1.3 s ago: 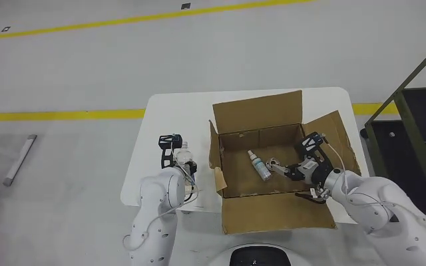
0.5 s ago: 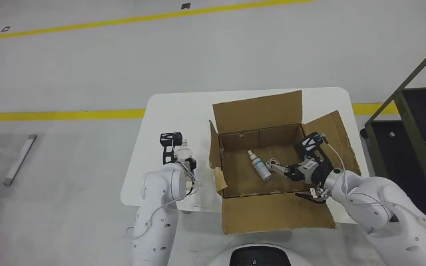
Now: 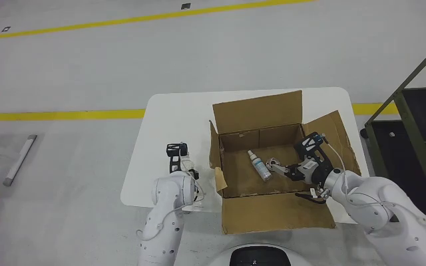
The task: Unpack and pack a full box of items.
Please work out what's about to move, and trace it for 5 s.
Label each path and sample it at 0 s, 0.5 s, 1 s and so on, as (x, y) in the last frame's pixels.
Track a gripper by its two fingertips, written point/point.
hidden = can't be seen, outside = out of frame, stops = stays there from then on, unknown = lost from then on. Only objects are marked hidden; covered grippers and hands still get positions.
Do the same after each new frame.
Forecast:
clear plastic water bottle: (188, 179) (191, 181) (193, 184) stops
white spray bottle: (260, 166) (260, 166) (260, 166) (260, 166) (260, 166) (260, 166) (260, 166) (260, 166) (255, 167) (273, 138) (391, 137)
robot's left gripper: (179, 173)/(196, 172) (180, 178)/(197, 178) (185, 180)/(201, 180) (177, 177)/(211, 176) (169, 175)/(204, 171) stops
robot's right gripper: (270, 169)/(300, 149) (270, 169)/(300, 149) (270, 169)/(300, 149) (268, 166)/(300, 145) (264, 169)/(295, 147) (261, 169)/(292, 148) (244, 172)/(270, 154) (244, 172)/(262, 161) (248, 165)/(255, 161) (265, 138)/(273, 136) (382, 132)/(396, 133)

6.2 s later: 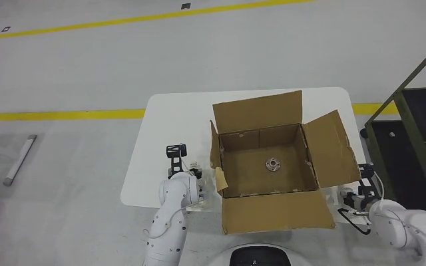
robot's right gripper: (338, 194)/(361, 193) (359, 166)/(393, 170) (353, 114)/(354, 114) (276, 148)/(277, 148) (275, 159)/(275, 159) (273, 160)/(273, 159) (264, 163)/(264, 163) (273, 163)/(285, 156) (272, 164)/(284, 156) (268, 167)/(281, 158) (268, 169)/(280, 160)

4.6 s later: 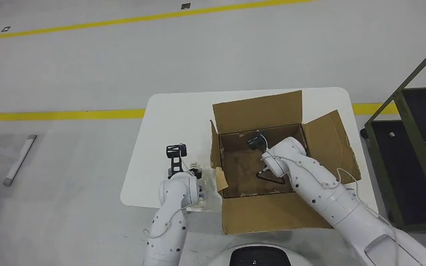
round metal flange: hidden hidden hidden (272, 146) (302, 143) (352, 137) (378, 161) (372, 174) (367, 181) (363, 185) (361, 187)
robot's right gripper: (268, 167)/(281, 158) (268, 169)/(279, 161) (270, 165)/(274, 162) (269, 154)/(274, 151) (282, 125)/(288, 122) (347, 132)/(354, 131) (384, 165)/(391, 167) (368, 175)/(374, 177) (362, 181)/(369, 183) (360, 186)/(366, 187) (356, 188)/(366, 190)

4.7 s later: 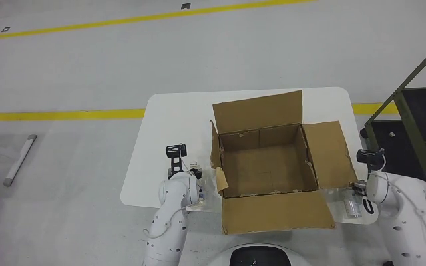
clear plastic water bottle: (196, 186) (196, 186) (196, 186) (196, 186) (196, 186) (196, 186) (196, 186) (196, 186) (195, 185) (189, 180) (176, 172)
robot's left gripper: (169, 175)/(204, 171) (169, 175)/(204, 171) (169, 175)/(204, 171) (169, 175)/(204, 171) (169, 175)/(204, 171) (169, 175)/(204, 171) (164, 179)/(199, 175) (164, 194)/(199, 187) (169, 191)/(203, 188) (174, 191)/(206, 188) (177, 186)/(195, 183)
robot's right gripper: (359, 188)/(365, 189) (351, 186)/(372, 191) (371, 151)/(398, 154) (362, 106)/(391, 103) (344, 106)/(345, 106) (328, 96)/(329, 96) stops

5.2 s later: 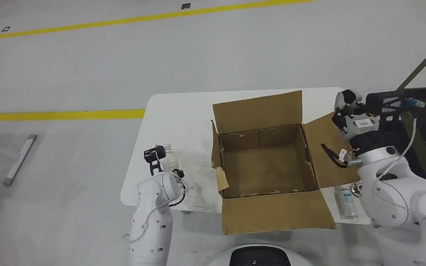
open cardboard box: (266, 162) (266, 162) (266, 162) (266, 162) (260, 159) (251, 156) (252, 156) (255, 156) (256, 155) (258, 153) (261, 150)
clear plastic water bottle: (171, 168) (164, 138) (179, 122) (204, 114) (223, 118) (228, 125) (240, 146) (236, 155) (232, 160) stops
robot's left gripper: (165, 178)/(183, 172) (159, 151)/(179, 143) (174, 133)/(194, 126) (195, 124)/(216, 121) (215, 128)/(238, 127) (225, 135)/(248, 135) (231, 156)/(251, 153) (228, 167)/(248, 165) (223, 168)/(248, 164) (212, 151)/(249, 146) (191, 144)/(231, 139)
robot's right gripper: (337, 93)/(337, 93) (363, 92)/(399, 96) (352, 114)/(394, 122) (330, 140)/(352, 146) (330, 144)/(331, 144) (319, 144)/(319, 145) (321, 143)/(321, 143) (322, 142)/(322, 142) (322, 142)/(322, 142) (328, 140)/(328, 140) (326, 136)/(337, 142)

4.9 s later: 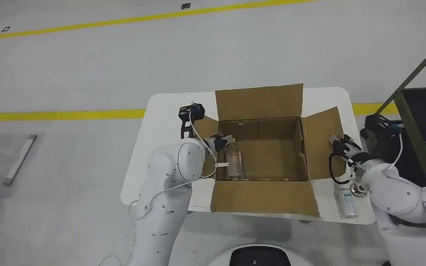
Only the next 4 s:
white spray bottle: (346, 201) (346, 201) (346, 201) (346, 201) (346, 201) (345, 199) (345, 198) (383, 145) (327, 136)
robot's left gripper: (195, 143)/(234, 138) (183, 137)/(223, 132) (185, 131)/(227, 129) stops
robot's right gripper: (327, 135)/(336, 139) (328, 135)/(346, 145) (359, 164)/(409, 176) (353, 179)/(403, 187) (331, 194)/(376, 193) (326, 200)/(364, 199) (333, 201)/(344, 201) (372, 142)/(380, 149) (314, 125)/(321, 128)

